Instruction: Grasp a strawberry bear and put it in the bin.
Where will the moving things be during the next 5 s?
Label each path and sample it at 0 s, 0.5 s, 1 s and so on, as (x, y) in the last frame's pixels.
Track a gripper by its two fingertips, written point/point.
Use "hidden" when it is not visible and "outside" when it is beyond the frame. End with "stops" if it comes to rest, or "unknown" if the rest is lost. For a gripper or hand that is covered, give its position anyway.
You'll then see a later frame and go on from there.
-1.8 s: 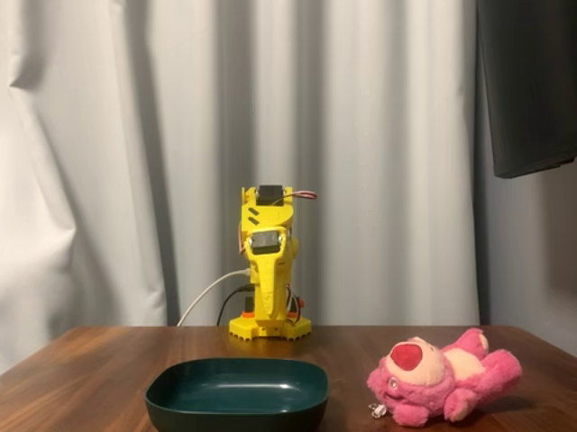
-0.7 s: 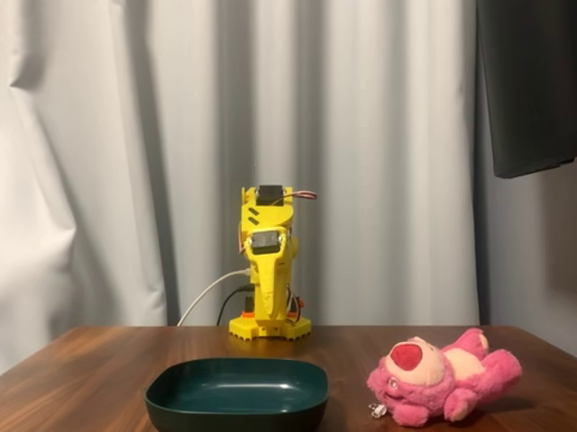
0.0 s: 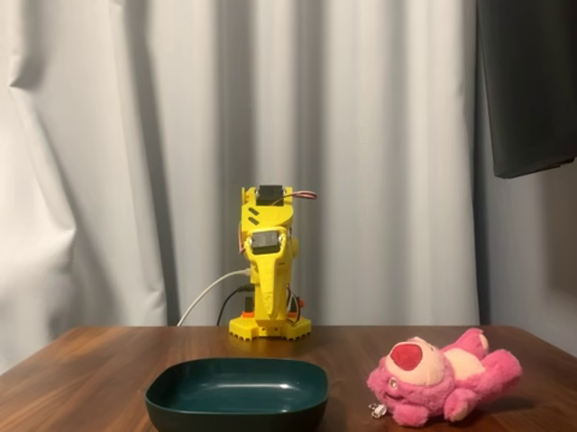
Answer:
yellow robot gripper: (270, 320)/(270, 314) (270, 320)/(270, 314) (270, 320)/(270, 314) (270, 320)/(270, 314) (282, 292)/(282, 286) (294, 264)/(295, 258) (357, 270)/(362, 264) (412, 307)/(422, 302) (404, 337)/(423, 330) (397, 337)/(429, 320) (405, 350)/(442, 339)

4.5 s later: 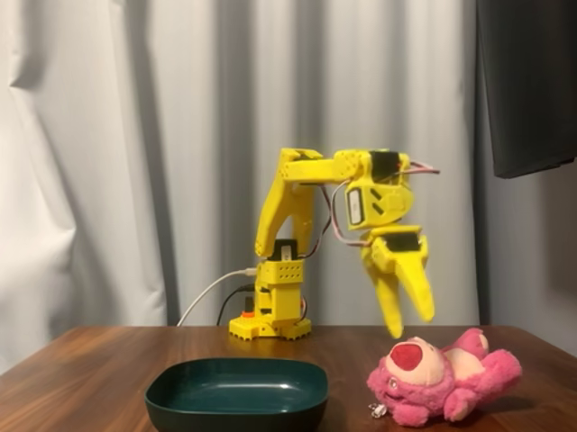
pink plush strawberry bear: (444, 377) (444, 377) (444, 377) (444, 377) (434, 373) (425, 370) (353, 305) (282, 240) (261, 262) (244, 259) (268, 267)
yellow robot gripper: (397, 337)/(429, 320) (405, 350)/(442, 339) (413, 362)/(454, 359) (422, 374)/(467, 378) (420, 374)/(448, 377) (418, 374)/(429, 376) (348, 310)/(353, 307) (278, 247)/(278, 238) (257, 267)/(254, 257) (244, 259)/(239, 249) (267, 272)/(266, 262)

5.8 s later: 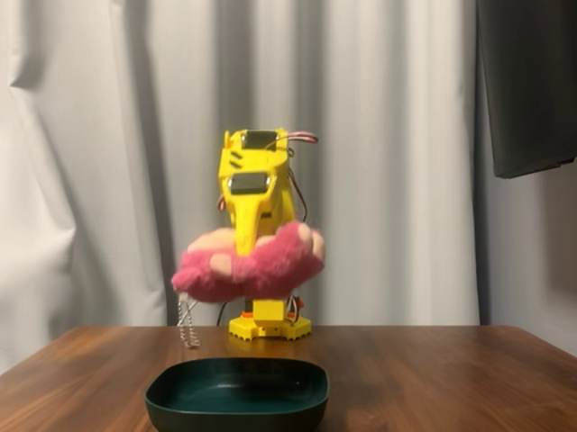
pink plush strawberry bear: (249, 264) (245, 300) (231, 378) stops
yellow robot gripper: (247, 266)/(243, 256) (248, 286)/(241, 261) (252, 296)/(241, 226) (259, 284)/(258, 275) (271, 290)/(270, 284) (272, 321)/(271, 316) stops

